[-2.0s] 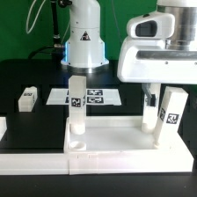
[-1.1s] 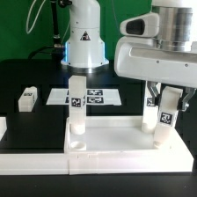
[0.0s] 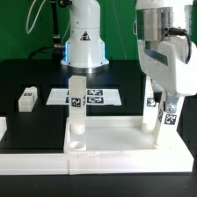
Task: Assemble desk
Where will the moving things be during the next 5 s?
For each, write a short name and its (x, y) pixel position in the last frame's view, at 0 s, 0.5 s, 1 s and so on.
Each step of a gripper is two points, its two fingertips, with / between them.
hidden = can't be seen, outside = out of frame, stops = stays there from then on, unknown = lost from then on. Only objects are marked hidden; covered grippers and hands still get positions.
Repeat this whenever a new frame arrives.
white tagged desk leg: (169, 118) (169, 118) (167, 117) (165, 117) (165, 117) (165, 118) (165, 118) (165, 118) (164, 119) stops
gripper: (160, 102)/(170, 110) (155, 104)/(186, 111) (149, 105)/(186, 108) (159, 106)/(175, 108) (159, 105)/(169, 110) (159, 106)/(162, 111) (158, 103)/(180, 111) (151, 105)/(186, 108) (153, 106)/(176, 107) (156, 105)/(169, 108) (169, 107)/(170, 112)

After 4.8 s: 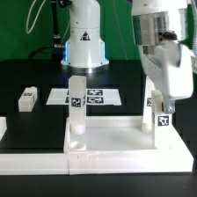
gripper: (163, 106)/(168, 110) (167, 105)/(172, 114) (149, 107)/(176, 113) (146, 106)/(183, 108) (154, 107)/(171, 109) (158, 106)/(165, 111) (156, 105)/(165, 111) (146, 106)/(176, 111) (152, 109)/(189, 109) (158, 109)/(175, 110) (162, 107)/(173, 111)

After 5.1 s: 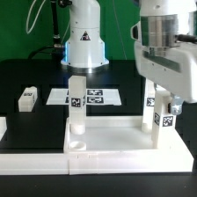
white tagged desk leg: (165, 120) (165, 121) (165, 121) (165, 121) (164, 121) (166, 121) (164, 122) (159, 121) stops
white desk top: (120, 141) (120, 141) (120, 141) (120, 141) (120, 141) (120, 141) (118, 139) (115, 138) stops
gripper: (165, 106)/(173, 111) (169, 108)/(171, 114) (156, 109)/(184, 115) (149, 109)/(186, 111) (157, 110)/(174, 112) (163, 108)/(172, 113) (164, 108)/(165, 115) (161, 107)/(161, 117) (150, 88)/(152, 98) (149, 90)/(152, 100) (116, 72)/(122, 78)

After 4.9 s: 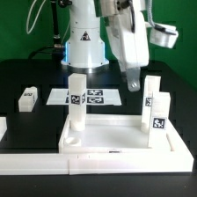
white tagged desk leg: (159, 121) (159, 121) (159, 121) (156, 121) (151, 121) stops
white desk top: (115, 138) (115, 138) (115, 138) (113, 137) (109, 135) stops
gripper: (124, 79)/(131, 86) (102, 68)/(117, 70) (74, 68)/(99, 68) (35, 86)/(63, 85) (27, 88)/(57, 84) (13, 91)/(42, 86) (10, 92)/(37, 90) (15, 93)/(40, 91) (9, 101)/(34, 99) (13, 102)/(37, 101) (16, 102)/(32, 101)

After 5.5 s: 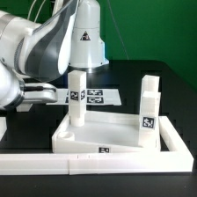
white tagged desk leg: (26, 100) (30, 82) (30, 79) (35, 71) (29, 74) (37, 67) (34, 72) (53, 88) (54, 90) (62, 89) (65, 97)
gripper: (19, 102)/(30, 101) (26, 84)/(37, 83) (18, 88)/(30, 88) (29, 61)/(43, 60) (20, 67)/(34, 66) (32, 54)/(47, 53) (34, 61)/(49, 62) (46, 73)/(61, 75) (47, 74)/(62, 75) (55, 73)/(70, 74) (55, 78)/(71, 78)

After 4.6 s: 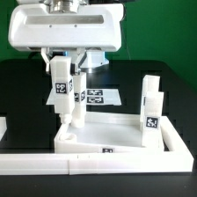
white tagged desk leg: (153, 121) (153, 121) (153, 121) (152, 121) (152, 121) (151, 121) (151, 121) (151, 121) (151, 121) (151, 121) (157, 120)
white tagged desk leg: (63, 89) (65, 99) (67, 105) (67, 106) (67, 110) (67, 112) (69, 113) (69, 113) (69, 113) (69, 113) (67, 113)
gripper: (55, 74)/(70, 74) (57, 83)/(72, 83) (59, 90)/(74, 91) (58, 91)/(74, 91) (60, 96)/(75, 97) (60, 98)/(75, 99) (52, 97)/(84, 100) (50, 97)/(84, 100) (51, 92)/(86, 91) (49, 100)/(83, 98) (59, 99)/(73, 100)

